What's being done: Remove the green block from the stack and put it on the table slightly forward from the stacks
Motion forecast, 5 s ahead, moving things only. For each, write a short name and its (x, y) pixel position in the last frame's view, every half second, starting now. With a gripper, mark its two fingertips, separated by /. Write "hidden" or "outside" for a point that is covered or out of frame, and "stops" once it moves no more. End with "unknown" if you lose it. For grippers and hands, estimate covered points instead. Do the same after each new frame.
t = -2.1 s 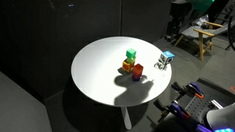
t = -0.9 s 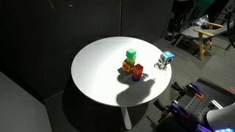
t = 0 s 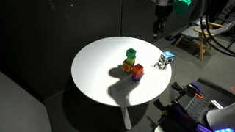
gripper: (162, 33)/(157, 39) (150, 33)/(145, 39) (142, 35)/(137, 40) (140, 35)/(134, 39) (140, 35)/(134, 39) (140, 38)/(134, 42) (136, 43)/(131, 48) (134, 45)/(128, 50) (133, 46)/(128, 51) (134, 47)/(128, 52) (133, 51)/(129, 55)

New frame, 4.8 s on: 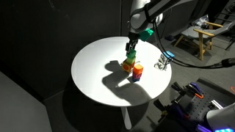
green block: (131, 54) (131, 54) (134, 51) (138, 49) (142, 47) (144, 47) (144, 50) (144, 52) (144, 55) (143, 57) (142, 59)
gripper: (134, 49)/(129, 54) (133, 51)/(130, 54) (133, 49)/(130, 51) (138, 46)/(135, 49) (143, 45)/(140, 47) (146, 46)/(143, 48) (146, 48)/(143, 50) (146, 51)/(143, 53) (146, 55)/(143, 56) (145, 56)/(142, 58) (144, 57)/(141, 58)

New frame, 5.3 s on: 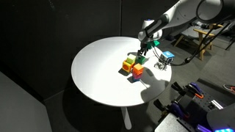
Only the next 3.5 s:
gripper: (145, 56)/(140, 58) (144, 55)/(139, 59) (143, 53)/(137, 56) (143, 49)/(137, 53) (144, 48)/(138, 52) (147, 50)/(141, 54) (149, 52)/(143, 57) (148, 51)/(143, 57)

